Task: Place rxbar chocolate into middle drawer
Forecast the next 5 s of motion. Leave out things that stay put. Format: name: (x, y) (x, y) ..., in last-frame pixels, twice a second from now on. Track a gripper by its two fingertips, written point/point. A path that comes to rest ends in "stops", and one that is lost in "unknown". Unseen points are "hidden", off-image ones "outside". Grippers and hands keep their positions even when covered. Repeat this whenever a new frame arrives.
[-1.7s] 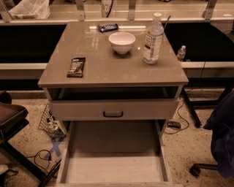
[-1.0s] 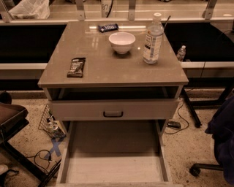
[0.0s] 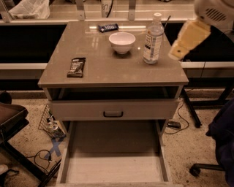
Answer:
robot gripper with yellow fingers: (173, 57)/(181, 47) (150, 55)/(160, 45) (138, 52)/(149, 43) (131, 49)/(142, 40) (124, 45)/(136, 37) (87, 54)/(104, 46) (67, 55)/(87, 48) (57, 55)/(80, 48) (59, 57)/(84, 51) (62, 60)/(88, 54) (64, 64)/(92, 57)

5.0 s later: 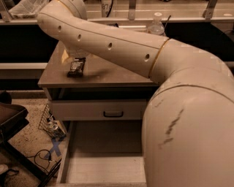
black chocolate RXBAR: (76, 68) (77, 68) (77, 68) (78, 67) (79, 67) (81, 64) (87, 53) (99, 58) (115, 79) (127, 97) (128, 111)
robot gripper with yellow fingers: (64, 64)/(92, 57) (66, 65)/(92, 61) (68, 67)/(91, 65) (70, 68)/(90, 67) (72, 68)/(87, 67) (74, 64)/(89, 64) (79, 55)/(96, 54) (90, 60)/(107, 58) (107, 79)/(122, 75) (118, 97)/(132, 91) (120, 111)/(132, 104)

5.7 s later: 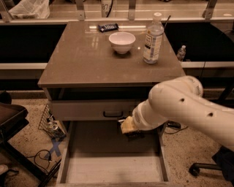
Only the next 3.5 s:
black chocolate RXBAR: (131, 129) (129, 142) (130, 151) (132, 157) (131, 161) (131, 161) (133, 167) (134, 173)
robot gripper with yellow fingers: (123, 130)/(133, 123) (124, 144)/(132, 137) (125, 154)/(133, 147) (126, 159)/(134, 153) (125, 163)/(133, 157) (125, 163)/(133, 157) (124, 163)/(134, 156) (124, 164)/(134, 155)

